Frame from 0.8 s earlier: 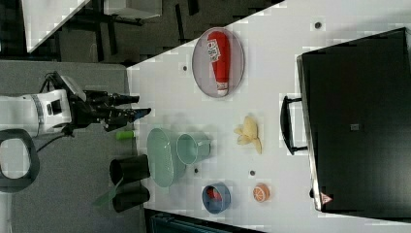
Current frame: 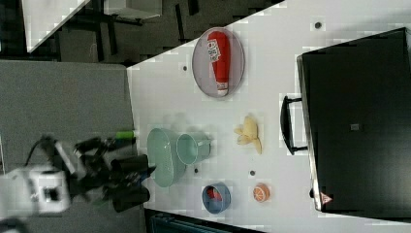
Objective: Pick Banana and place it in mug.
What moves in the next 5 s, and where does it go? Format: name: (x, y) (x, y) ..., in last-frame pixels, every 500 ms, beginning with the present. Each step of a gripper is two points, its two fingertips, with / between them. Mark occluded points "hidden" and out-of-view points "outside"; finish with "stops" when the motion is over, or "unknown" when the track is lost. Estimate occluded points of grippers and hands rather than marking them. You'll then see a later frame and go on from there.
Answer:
yellow peeled toy banana: (250, 133) (250, 133) (250, 132) (251, 129) (252, 126) (240, 129) (219, 134) (180, 139) (156, 143) (167, 147) (178, 148)
black robot gripper: (136, 140)/(155, 168) (192, 139)/(211, 159) (236, 138)/(253, 151) (242, 137)/(255, 145) (248, 136)/(257, 140) (237, 141)/(244, 143) (216, 148)/(224, 150) (177, 153)/(185, 155) (152, 157)/(161, 159) (161, 158)/(169, 161) (168, 153)/(177, 161)

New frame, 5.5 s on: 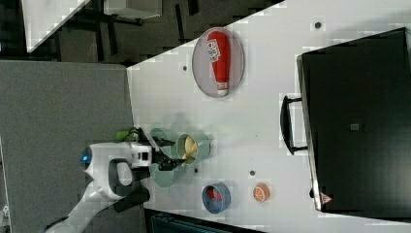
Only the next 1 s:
black robot gripper: (175, 143)/(186, 161) (159, 135)/(170, 161) (143, 127)/(155, 160)

